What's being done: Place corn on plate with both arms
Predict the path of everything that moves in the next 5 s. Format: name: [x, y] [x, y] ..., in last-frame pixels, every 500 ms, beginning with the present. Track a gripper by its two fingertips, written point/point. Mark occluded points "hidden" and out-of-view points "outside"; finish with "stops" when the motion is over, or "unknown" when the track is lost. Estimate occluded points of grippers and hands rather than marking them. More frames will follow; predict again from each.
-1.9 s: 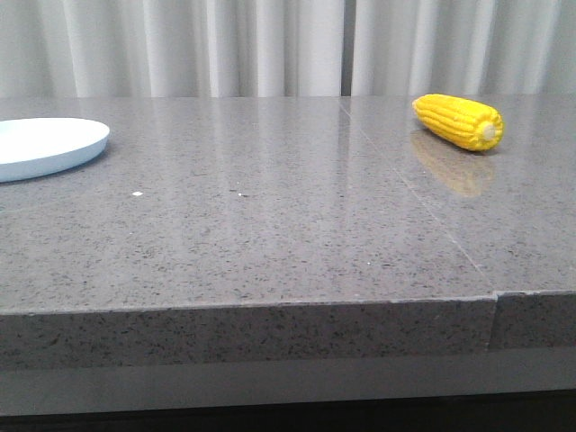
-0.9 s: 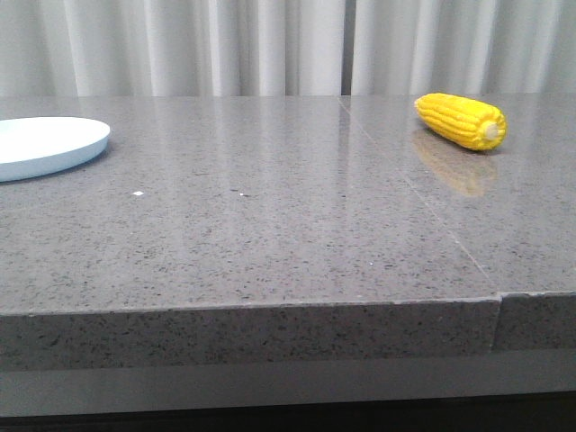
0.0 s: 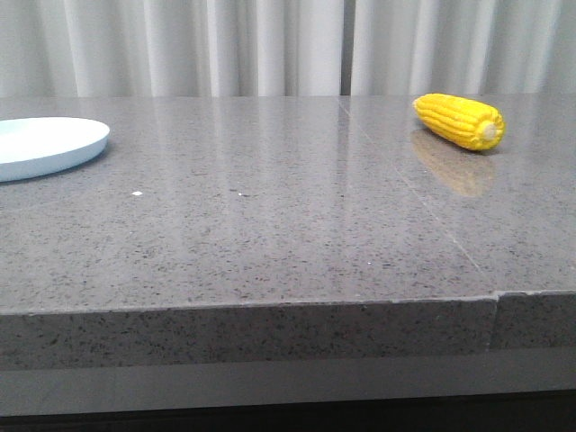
light blue plate: [13, 149] [13, 149] [13, 149] [13, 149] [13, 149] [15, 149] [42, 138] [151, 132] [268, 148] [270, 162] [270, 162]
robot's left gripper: outside outside outside outside outside outside outside [83, 73]/[85, 72] [191, 118]/[192, 117] [182, 122]/[204, 114] [130, 42]/[160, 43]

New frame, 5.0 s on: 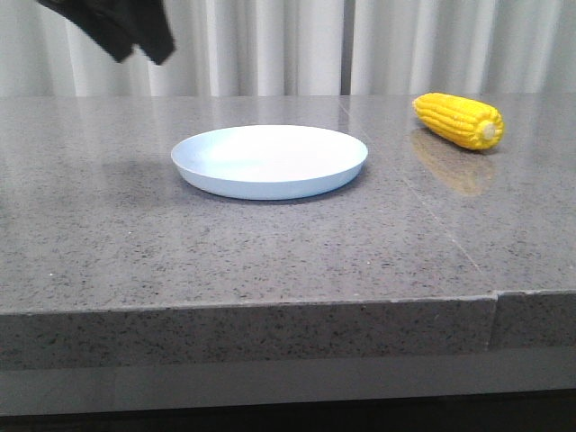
yellow corn cob: [459, 121] [459, 121] [459, 121] [460, 120] [461, 118] [429, 78] [328, 36] [271, 103] [262, 141] stops
robot's left gripper: [126, 41]/[157, 42] outside outside stops
robot's right gripper: outside outside outside [481, 48]/[545, 48] [434, 116]/[486, 115] [424, 88]/[457, 87] [295, 26]/[333, 30] [244, 106]/[284, 115] [235, 131]/[296, 143] outside outside

